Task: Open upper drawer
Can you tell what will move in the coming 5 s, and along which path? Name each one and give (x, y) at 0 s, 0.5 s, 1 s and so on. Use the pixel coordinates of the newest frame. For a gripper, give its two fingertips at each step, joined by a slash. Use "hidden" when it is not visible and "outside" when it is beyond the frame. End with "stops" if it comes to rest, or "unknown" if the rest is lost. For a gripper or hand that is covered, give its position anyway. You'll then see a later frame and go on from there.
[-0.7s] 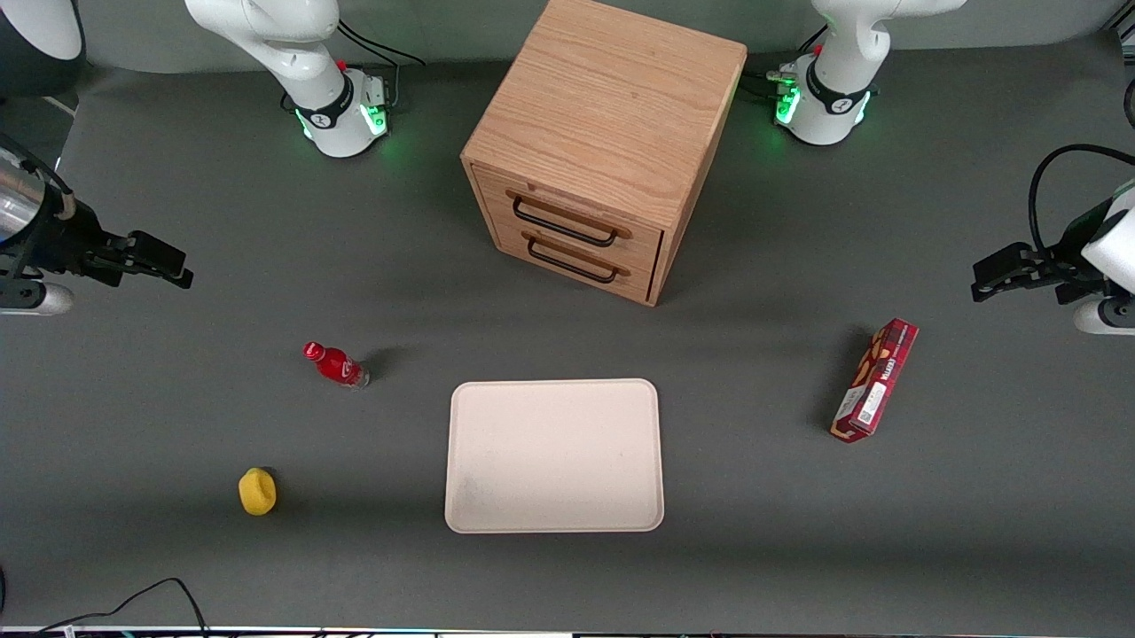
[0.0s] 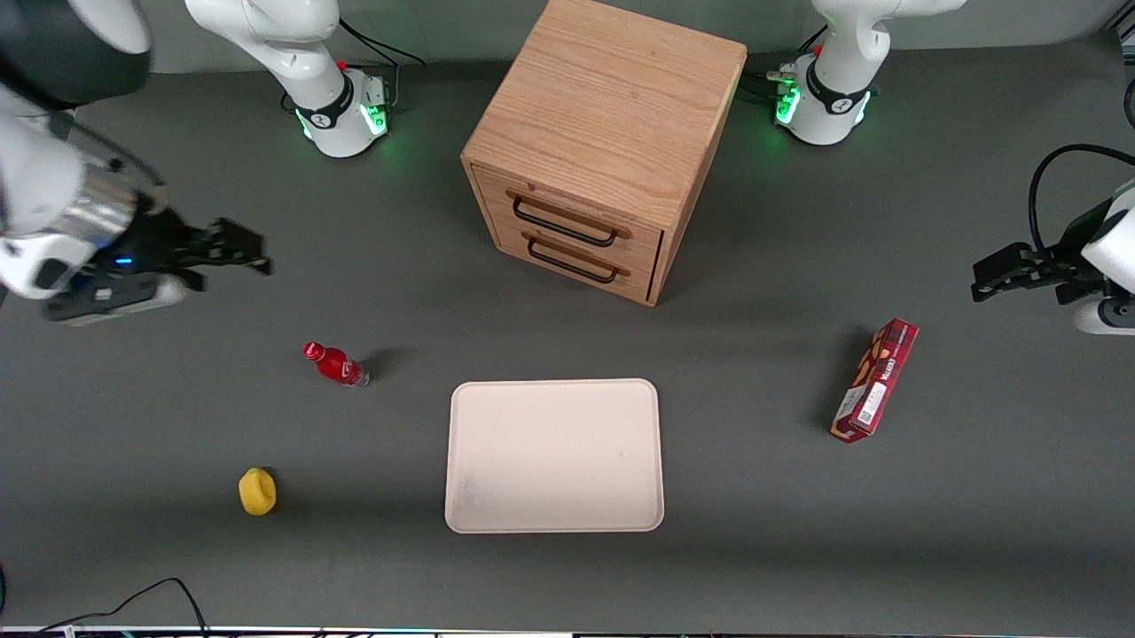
wooden upper drawer with black handle: (589, 156) (589, 156) (589, 156) (589, 156) (589, 156) (585, 165) (575, 187) (566, 209) (555, 234) (543, 262) (534, 284)
left gripper: (271, 268)/(263, 243) (435, 241)/(425, 218) (563, 221)/(553, 200) (568, 225)/(559, 206) (573, 230)/(566, 212) (569, 242)/(562, 226) (552, 266)/(545, 250) (535, 290)/(527, 274) (514, 314)/(506, 298) (489, 338)/(481, 322) (470, 356)/(461, 340)

